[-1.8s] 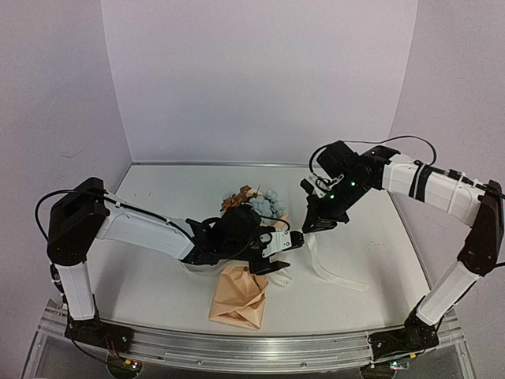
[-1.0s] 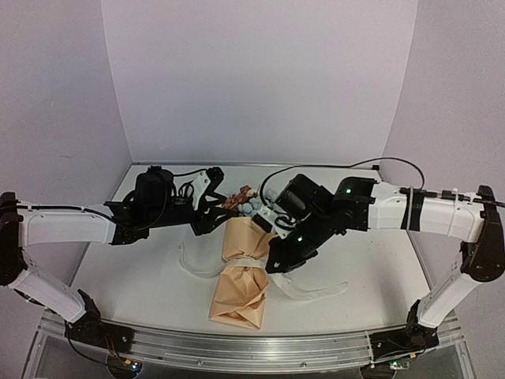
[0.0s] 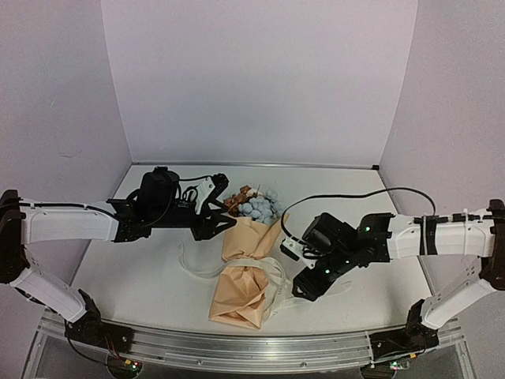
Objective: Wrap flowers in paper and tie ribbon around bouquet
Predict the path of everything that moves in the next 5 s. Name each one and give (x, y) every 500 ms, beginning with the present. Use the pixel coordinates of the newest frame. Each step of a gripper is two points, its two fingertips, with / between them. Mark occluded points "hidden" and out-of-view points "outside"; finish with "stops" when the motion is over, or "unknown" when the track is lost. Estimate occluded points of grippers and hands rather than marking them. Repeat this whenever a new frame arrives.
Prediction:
left gripper: (237, 222)/(229, 208) (238, 221)/(231, 208) (240, 221)/(233, 209) (240, 225)/(235, 213) (245, 234)/(240, 219) (250, 247)/(245, 231) (255, 260)/(250, 243) (257, 261)/(254, 245) (260, 259)/(257, 247) (254, 251)/(250, 242) (248, 244)/(244, 238)
right gripper: (292, 291)/(296, 296) (286, 290)/(289, 294) (284, 286)/(286, 289) (284, 269)/(286, 272) (274, 255)/(276, 258) (265, 258)/(268, 261) (257, 261)/(260, 264) (258, 261)/(261, 264) (259, 261)/(262, 264) (260, 266)/(263, 270) (261, 272)/(264, 275)

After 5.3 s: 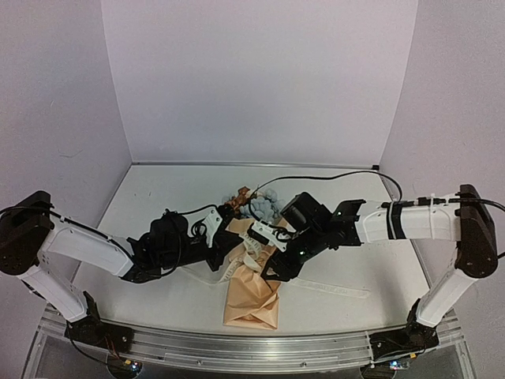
left gripper: (244, 240)/(240, 235) (238, 234)/(235, 231) (232, 233)/(231, 231) (232, 235)/(230, 233) (234, 240)/(232, 237) (231, 253)/(228, 249) (224, 272)/(221, 264) (212, 244)/(202, 234) (225, 246)/(218, 239) (239, 249)/(236, 244) (246, 253)/(244, 250)
right gripper: (261, 275)/(265, 279) (270, 275)/(273, 278) (276, 268)/(278, 271) (264, 261)/(267, 264) (257, 255)/(259, 258) (257, 252)/(260, 256) (256, 253)/(259, 257) (255, 254)/(258, 258) (251, 253)/(255, 257) (248, 252)/(251, 256) (247, 254)/(250, 258)

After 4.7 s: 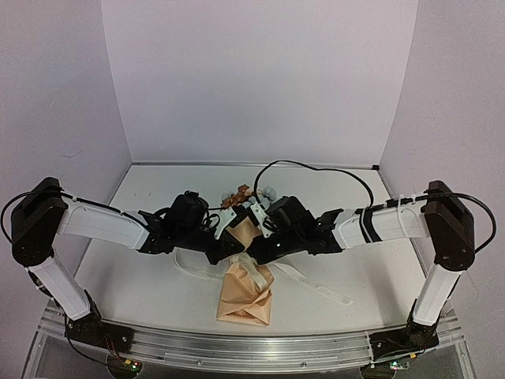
right gripper: (246, 251)/(249, 255) (247, 256)/(250, 259) (248, 257)/(251, 261) (250, 258)/(253, 262) (255, 261)/(258, 265) (259, 264)/(262, 268) (262, 265)/(266, 269) (261, 261)/(264, 265) (277, 263)/(282, 268) (273, 263)/(278, 268) (272, 262)/(276, 266)

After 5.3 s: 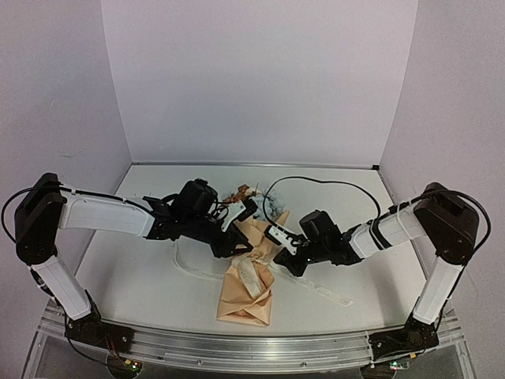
cream printed ribbon: (254, 274) (254, 274) (253, 273) (252, 272) (252, 272) (251, 271) (250, 271) (250, 271) (249, 271) (247, 271) (243, 273)
right gripper: (273, 260)/(276, 263) (274, 259)/(277, 263) (275, 259)/(278, 262) (272, 249)/(275, 253) (272, 251)/(275, 254) (269, 249)/(271, 253) (260, 249)/(263, 253) (256, 252)/(260, 257) (257, 251)/(260, 256) (254, 254)/(258, 262) (248, 256)/(251, 261)

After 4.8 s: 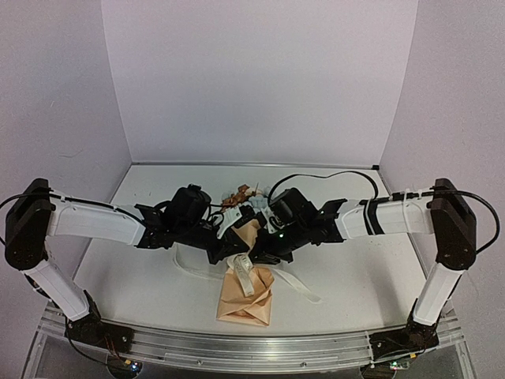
left gripper: (249, 250)/(248, 247) (245, 257)/(244, 253) (245, 266)/(244, 263) (245, 268)/(243, 266) (244, 268)/(242, 266) (240, 268)/(239, 266) (239, 268)/(238, 265) (243, 260)/(242, 258) (247, 261)/(246, 258) (249, 266)/(248, 264) (249, 269)/(247, 266)

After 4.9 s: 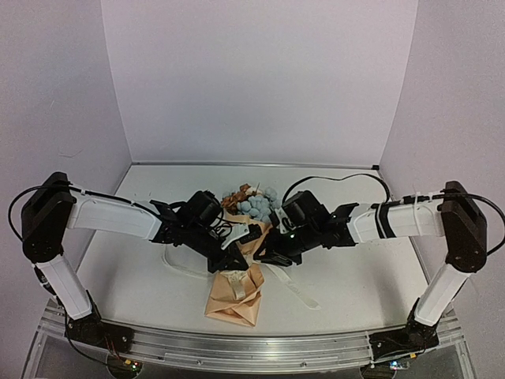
cream printed ribbon: (239, 277) (239, 277) (239, 277) (238, 277) (238, 276) (238, 275) (236, 270) stops
left gripper: (249, 268)/(247, 266) (249, 269)/(247, 267) (250, 268)/(249, 265) (248, 263)/(246, 257) (246, 260)/(243, 253) (245, 257)/(243, 253) (242, 245)/(240, 242) (238, 240)/(235, 236) (240, 246)/(236, 240) (237, 251)/(234, 247) (241, 251)/(239, 245)
right gripper: (253, 257)/(261, 262) (247, 254)/(255, 260) (249, 257)/(253, 261) (250, 260)/(253, 263) (251, 262)/(254, 265) (251, 260)/(254, 263) (250, 252)/(253, 256) (248, 246)/(254, 249) (247, 261)/(252, 266) (244, 278)/(249, 282) (240, 277)/(246, 281)

